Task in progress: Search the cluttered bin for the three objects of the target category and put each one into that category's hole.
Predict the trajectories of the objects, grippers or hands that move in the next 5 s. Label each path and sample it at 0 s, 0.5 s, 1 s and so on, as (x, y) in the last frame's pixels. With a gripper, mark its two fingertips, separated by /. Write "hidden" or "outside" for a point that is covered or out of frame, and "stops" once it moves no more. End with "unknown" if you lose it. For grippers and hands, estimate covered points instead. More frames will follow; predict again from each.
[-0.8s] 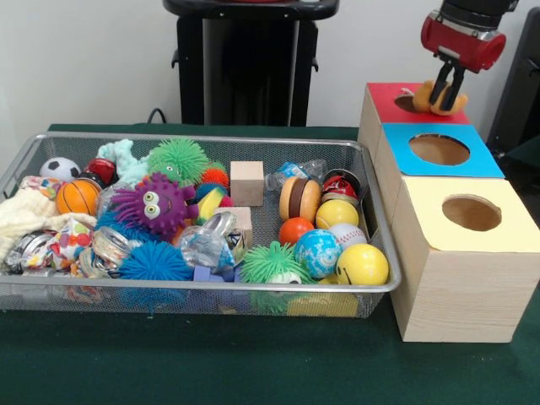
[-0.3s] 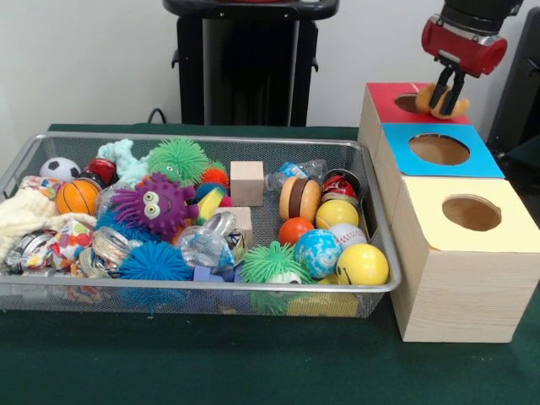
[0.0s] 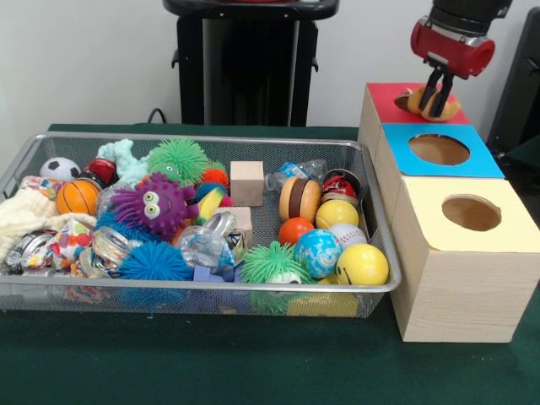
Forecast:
toy hot dog: (433, 105) (417, 105) (417, 106) (421, 106) (421, 105) (418, 102) (413, 99) (416, 100) (415, 102) (414, 102) (417, 100)
gripper: (424, 109)/(424, 109) (399, 108)/(398, 108) (400, 110)/(400, 110) (412, 111)/(412, 111) (410, 110)/(410, 110) (405, 106)/(405, 106) (396, 100)/(396, 100) (403, 101)/(402, 101) (420, 107)/(398, 103) (419, 108)/(398, 104) (419, 101)/(398, 98)

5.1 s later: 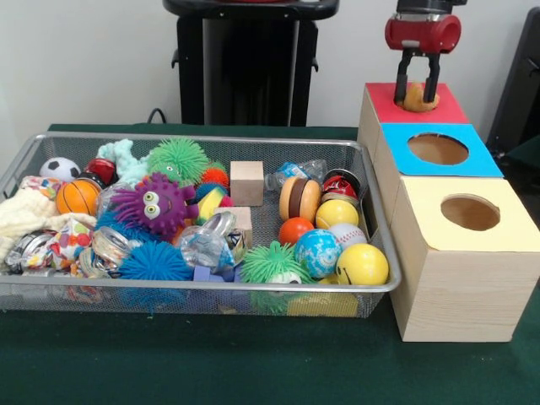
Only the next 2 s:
gripper: (419, 98)/(398, 95) (406, 80)/(387, 74) (398, 72)/(380, 65) (366, 66)/(352, 57) (298, 82)/(288, 71)

